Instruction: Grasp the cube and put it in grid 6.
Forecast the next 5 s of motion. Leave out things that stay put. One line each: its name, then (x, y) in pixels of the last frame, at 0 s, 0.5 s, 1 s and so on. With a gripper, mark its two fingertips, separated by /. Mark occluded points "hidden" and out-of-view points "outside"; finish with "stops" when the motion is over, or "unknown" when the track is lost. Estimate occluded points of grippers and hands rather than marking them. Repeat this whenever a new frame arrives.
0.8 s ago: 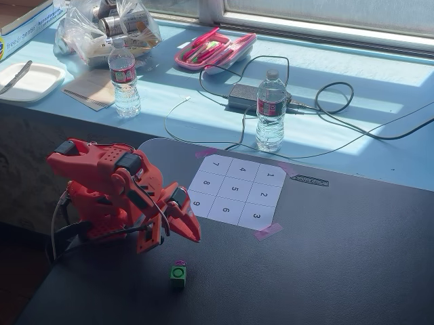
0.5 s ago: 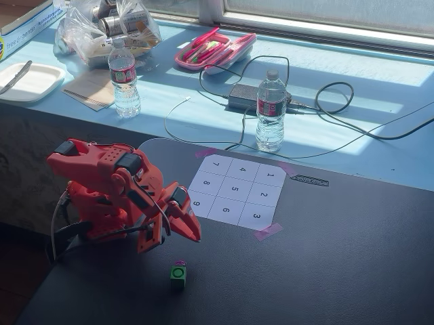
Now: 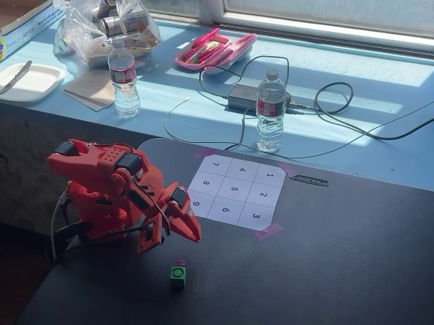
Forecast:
green cube: (178, 277) (178, 277) (178, 277) (178, 277) (178, 277) (178, 277) (178, 277) (178, 277) (179, 267) (179, 261) hidden
gripper: (195, 242)/(195, 242) (195, 242)/(195, 242) (187, 243)/(188, 243) (176, 244)/(186, 246) (169, 250)/(185, 257) (163, 262)/(182, 271) (160, 269)/(182, 280) (161, 275)/(182, 287) (163, 277)/(170, 281) (189, 241)/(198, 244) (208, 197)/(216, 197)

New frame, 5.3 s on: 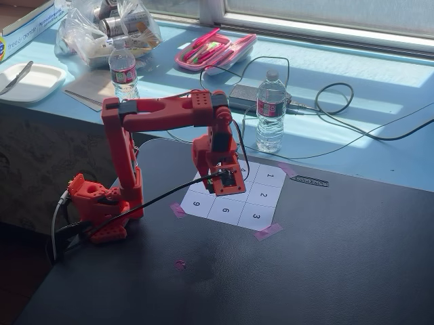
green cube: (214, 184) (221, 197) (224, 202) (222, 204) (221, 205) stops
gripper: (209, 189)/(217, 189) (216, 201)/(224, 202) (218, 205)/(226, 206) (216, 202)/(226, 202) (215, 201)/(235, 201) (223, 189)/(224, 189) (218, 204)/(218, 204) (203, 234)/(203, 234) (196, 239)/(196, 239) (196, 237)/(196, 237) (194, 235)/(194, 235)

